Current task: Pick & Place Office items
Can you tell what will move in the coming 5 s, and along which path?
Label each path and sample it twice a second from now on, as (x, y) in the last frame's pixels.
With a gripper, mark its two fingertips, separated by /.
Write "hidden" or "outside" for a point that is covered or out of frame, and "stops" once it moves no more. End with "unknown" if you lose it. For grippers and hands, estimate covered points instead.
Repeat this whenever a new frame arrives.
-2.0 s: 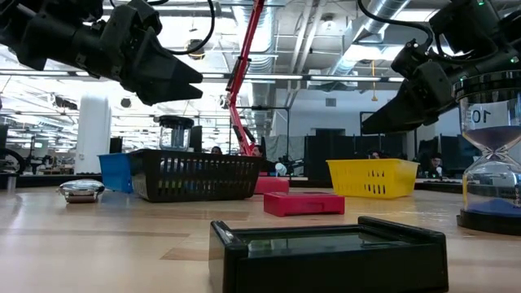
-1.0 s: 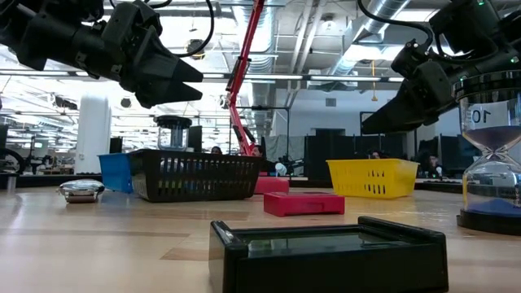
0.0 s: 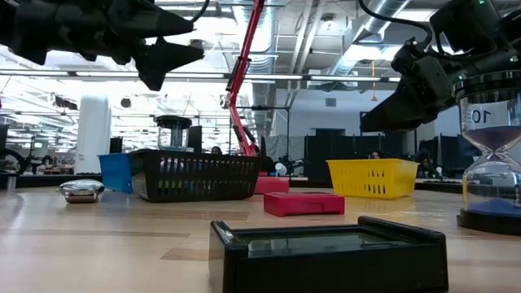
red rectangular timer: (304, 203) (304, 203) (304, 203) (303, 203) (301, 203) (300, 203) (300, 203) (298, 194) (290, 169) (227, 90) (220, 90)
robot's left gripper: (203, 52)/(194, 29) (208, 56)/(202, 35) (209, 55)/(203, 35) (208, 55)/(203, 36) (208, 55)/(203, 36) (207, 53)/(201, 34) (207, 53)/(201, 34) (207, 52)/(202, 34) (207, 51)/(202, 34) (211, 43)/(203, 24) (211, 59)/(207, 47)
robot's right gripper: (360, 122)/(360, 129) (344, 70)/(336, 83) (315, 118)/(299, 124) (336, 196)/(309, 191) (334, 172)/(308, 174) (327, 185)/(300, 186) (323, 195)/(297, 191) (331, 215)/(305, 208) (311, 195)/(295, 191) (244, 99)/(243, 103) (230, 95)/(234, 100)

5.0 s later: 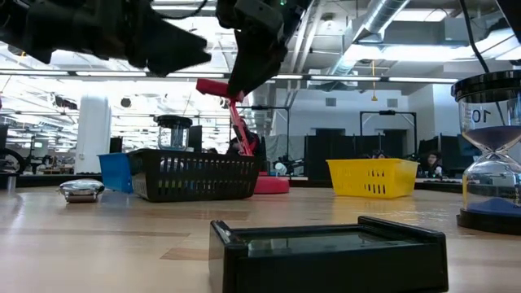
red rectangular timer: (220, 90) (214, 83) (211, 82) (209, 81) (207, 85) (201, 112) hidden hidden hidden hidden hidden
robot's left gripper: (211, 59)/(207, 47) (211, 76)/(208, 66) (210, 79)/(208, 69) (209, 78)/(208, 72) (209, 82)/(207, 76) (201, 111)/(203, 109) (173, 138)/(180, 141) (164, 161)/(174, 159) (166, 148)/(177, 145) (155, 160)/(159, 160) (155, 167)/(155, 167)
robot's right gripper: (230, 95)/(234, 100) (227, 90)/(228, 94) (222, 88)/(224, 91) (218, 85)/(220, 88) (215, 83)/(218, 88) (251, 104)/(257, 111) (268, 113)/(273, 119) (264, 111)/(270, 117) (264, 110)/(269, 117) (261, 109)/(267, 116) (260, 109)/(265, 115)

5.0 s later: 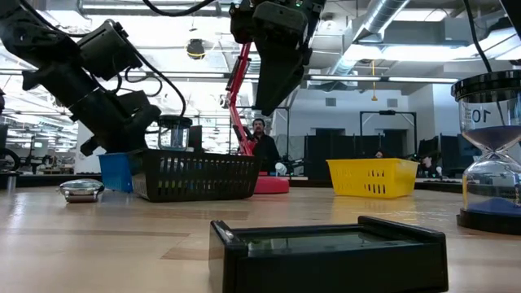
wristwatch with brown strap: (81, 190) (81, 190) (81, 190) (81, 190) (81, 190) (81, 190) (81, 190) (81, 190) (81, 190) (81, 190) (94, 167)
robot's left gripper: (155, 167)/(155, 167) (156, 167)/(156, 167) (175, 110)/(175, 110) (178, 71)/(178, 71) (180, 52)/(180, 52) (182, 38)/(182, 38) (179, 32)/(178, 30) (171, 79)/(163, 78) (104, 143)/(82, 140) (99, 186)/(66, 191) (87, 185)/(80, 186)
robot's right gripper: (260, 109)/(265, 115) (258, 110)/(264, 116) (296, 107)/(294, 113) (327, 87)/(322, 88) (361, 120)/(355, 119) (314, 99)/(314, 99) (304, 115)/(307, 113) (310, 94)/(306, 98) (307, 126)/(305, 127) stops

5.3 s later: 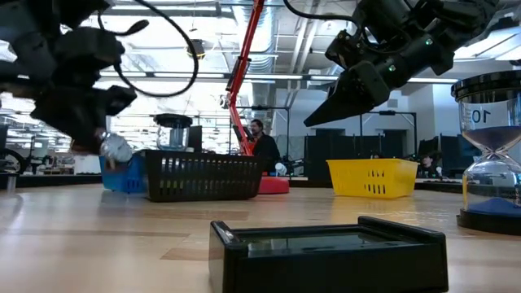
wristwatch with brown strap: (104, 149) (129, 100) (157, 70) (185, 40) (194, 27) (196, 23) (199, 17) (202, 12) stops
robot's left gripper: (109, 150)/(106, 150) (130, 102)/(129, 102) (172, 37)/(172, 36) (189, 37)/(189, 36) (195, 34)/(195, 34) (197, 25)/(197, 24) (201, 32)/(201, 31) (201, 15)/(201, 14) stops
robot's right gripper: (305, 124)/(304, 125) (298, 117)/(298, 120) (247, 101)/(253, 103) (218, 53)/(224, 44) (217, 49)/(222, 40) (212, 34)/(216, 22) (210, 17)/(216, 4) (211, 15)/(215, 7) (211, 12)/(216, 14) (208, 7)/(215, 12) (210, 2)/(213, 11)

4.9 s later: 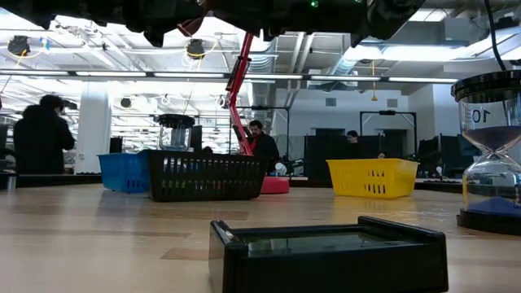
wristwatch with brown strap: (200, 11) (200, 10) (202, 11) (240, 44) (279, 77) (317, 110) (335, 122) (352, 135) (366, 148) (366, 161) (363, 166)
robot's left gripper: (203, 14)/(203, 13) (203, 13)/(203, 12) (204, 16)/(202, 9) (204, 19)/(201, 7) (204, 20)/(201, 7) (204, 19)/(201, 7) (204, 19)/(201, 7) (204, 18)/(201, 7) (203, 15)/(199, 3) stops
robot's right gripper: (210, 2)/(213, 12) (210, 4)/(212, 10) (210, 4)/(212, 10) (213, 33)/(215, 36) (255, 45)/(256, 47) (326, 99)/(327, 99) (390, 124)/(392, 122) (370, 121)/(374, 121) (373, 144)/(377, 142) (367, 157)/(371, 155) (399, 168)/(401, 161)

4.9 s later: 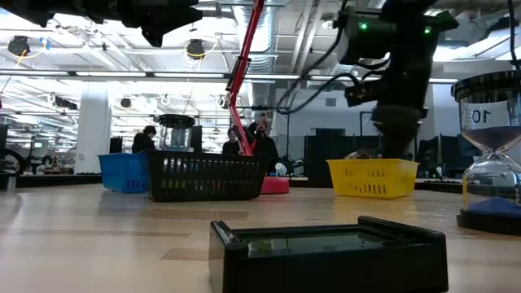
yellow plastic basket: (373, 177) (377, 177) (380, 178) (383, 178) stops
robot's left gripper: (202, 13)/(198, 1) (202, 13)/(198, 0) (202, 13)/(198, 0) (202, 14)/(198, 1) (202, 14)/(198, 1) (206, 7)/outside (210, 23)/(211, 16) (210, 25)/(212, 17) (210, 26)/(212, 18) (208, 38)/(209, 31) (208, 13)/outside
robot's right gripper: (387, 169)/(391, 163) (386, 143)/(388, 138) (382, 168)/(383, 164) (390, 173)/(390, 173) (389, 104)/(389, 104) (431, 100)/(432, 100) (400, 112)/(401, 115) (330, 64)/(327, 69) (317, 124)/(315, 123) (307, 107)/(306, 107) (306, 107)/(305, 107)

